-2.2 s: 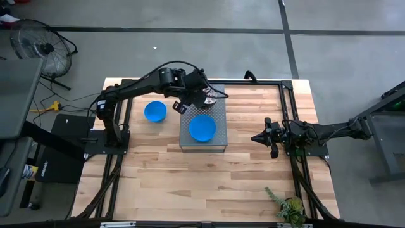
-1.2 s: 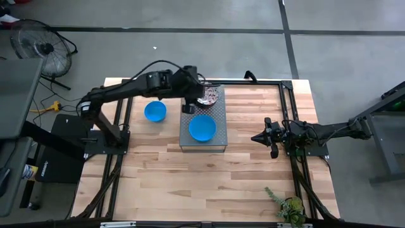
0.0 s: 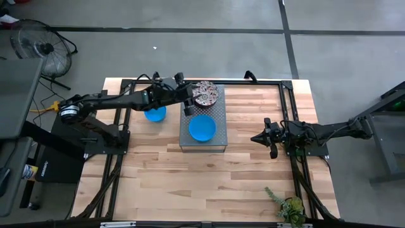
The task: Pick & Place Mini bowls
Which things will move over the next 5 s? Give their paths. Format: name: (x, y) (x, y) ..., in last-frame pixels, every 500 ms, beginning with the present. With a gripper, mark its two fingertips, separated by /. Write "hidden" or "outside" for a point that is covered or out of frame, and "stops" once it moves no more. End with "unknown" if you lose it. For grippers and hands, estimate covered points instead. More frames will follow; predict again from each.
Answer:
robot's left gripper: (201, 88)/(203, 95) (199, 87)/(200, 94) (197, 88)/(198, 95) (183, 89)/(185, 96) (163, 101)/(165, 108) (158, 112)/(159, 118) (155, 114)/(156, 120) (155, 116)/(156, 121) (155, 116)/(156, 122) (155, 118)/(155, 119) (155, 117)/(155, 117)

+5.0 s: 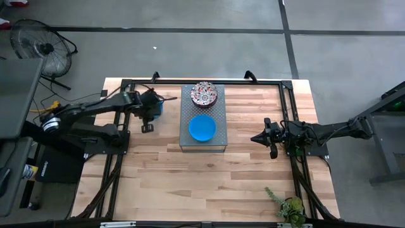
blue mini bowl: (152, 109) (158, 104) (171, 109) (187, 113) (198, 118) (201, 120) (201, 122) stops
robot's left gripper: (155, 117)/(155, 117) (158, 115)/(158, 115) (166, 121)/(166, 121) (185, 124)/(185, 124) (194, 133)/(194, 133) (194, 133)/(194, 133) (194, 134)/(194, 134) (194, 133)/(194, 134) (197, 127)/(193, 133) (202, 120)/(198, 129) (206, 116)/(203, 126)

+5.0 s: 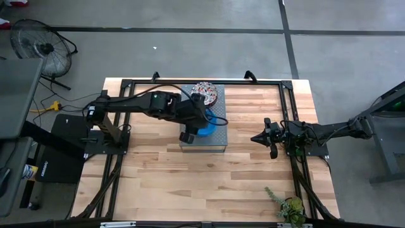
robot's left gripper: (206, 116)/(203, 126) (208, 112)/(209, 122) (203, 116)/(205, 125) (188, 118)/(189, 119) (166, 124)/(166, 124) (157, 126)/(157, 126) (157, 125)/(157, 125) (160, 128)/(160, 128) stops

